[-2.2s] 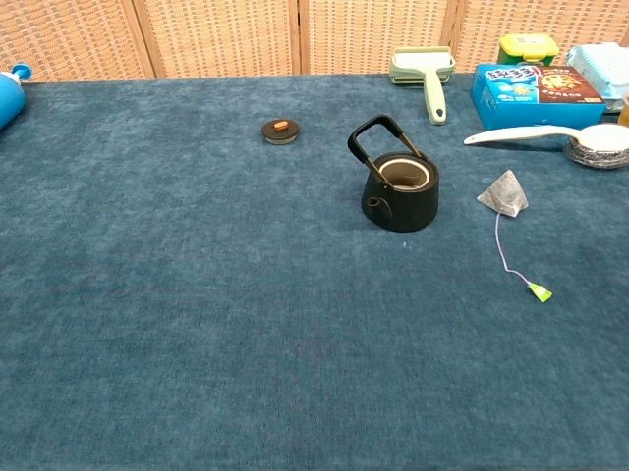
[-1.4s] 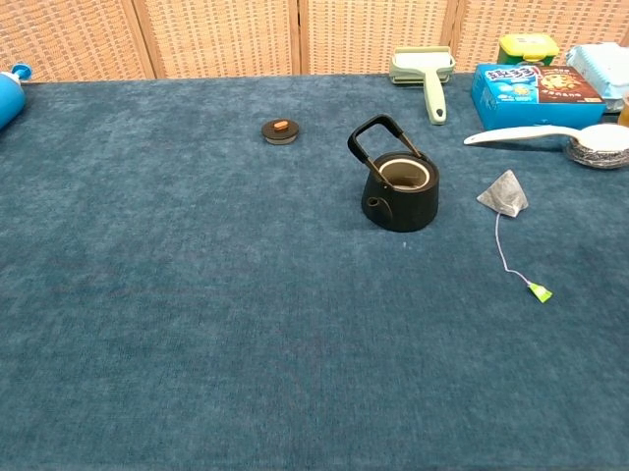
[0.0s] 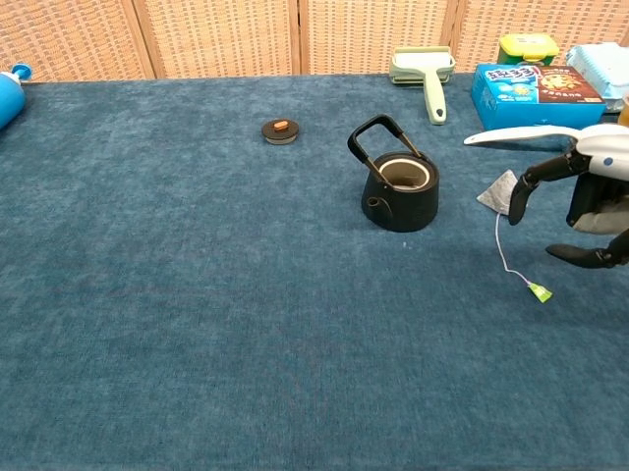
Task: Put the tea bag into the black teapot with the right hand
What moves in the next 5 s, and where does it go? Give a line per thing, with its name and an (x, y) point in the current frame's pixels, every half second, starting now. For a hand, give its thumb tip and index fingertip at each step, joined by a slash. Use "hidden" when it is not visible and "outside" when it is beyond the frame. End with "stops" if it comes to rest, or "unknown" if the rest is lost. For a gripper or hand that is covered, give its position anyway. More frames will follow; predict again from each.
right robot hand: (548, 249)/(513, 222) (549, 280)/(519, 255) (539, 294)/(518, 271) (537, 292)/(522, 273) (544, 296)/(530, 279) (542, 298)/(529, 281) (539, 299)/(527, 281) (538, 299)/(529, 283) (537, 294)/(533, 285) (541, 287)/(535, 285) (542, 261)/(535, 261)

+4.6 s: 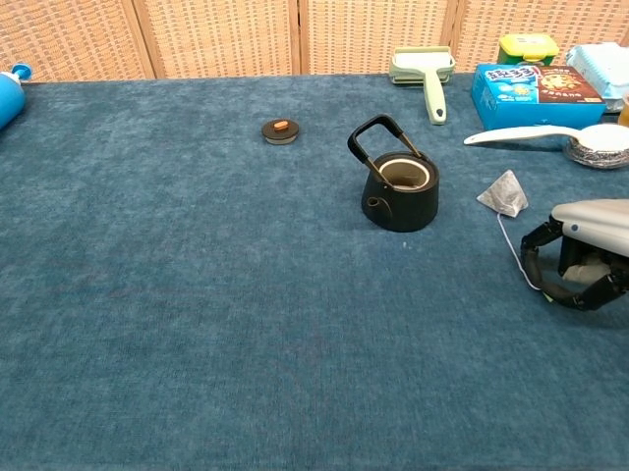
pyramid tea bag with string and tag: (504, 196) (504, 196) (503, 202) (485, 225) (469, 206) (442, 166) (414, 173) (375, 175) (392, 173) (418, 149) (412, 163)
right robot hand: (544, 288)/(538, 286) (541, 254)/(535, 254) (537, 197)/(530, 201) (535, 104)/(526, 111) (524, 24)/(513, 27) (488, 0)/(478, 0) (459, 0)/(449, 0) (433, 0)/(425, 4) (430, 0)/(422, 0) (429, 0)/(421, 0) (449, 43)/(440, 46)

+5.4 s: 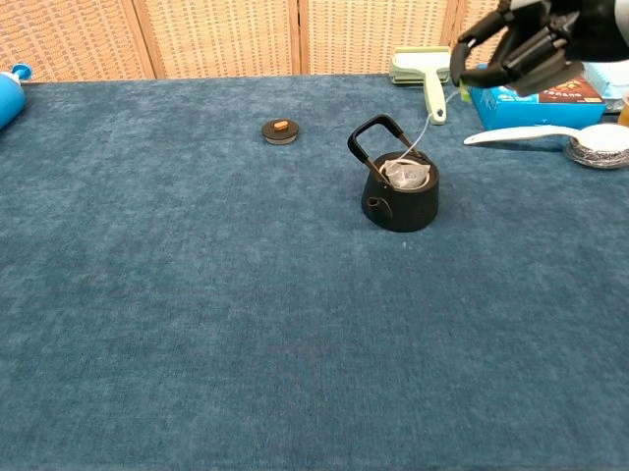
right robot hand: (464, 78)/(456, 82) (515, 150)/(508, 157) (537, 198)/(500, 187) (514, 177)/(453, 162) (484, 157)/(423, 157) (460, 182)/(409, 181) (458, 173)/(411, 175) (455, 165)/(404, 165) (453, 172)/(404, 171) (459, 177)/(410, 174) (501, 148)/(445, 136)

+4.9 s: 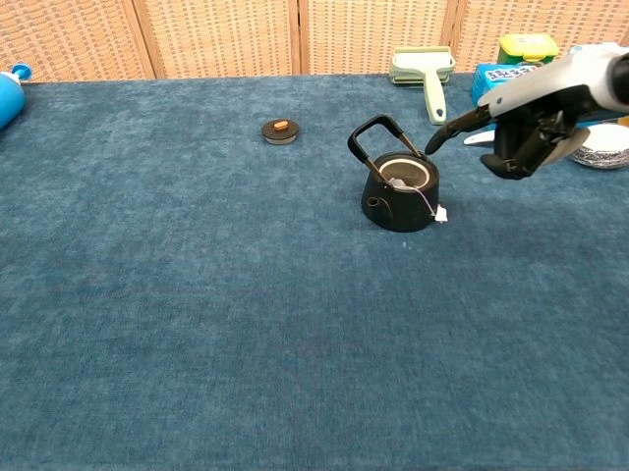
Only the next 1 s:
right robot hand: (483, 158)/(428, 152) (573, 107)/(513, 72) outside

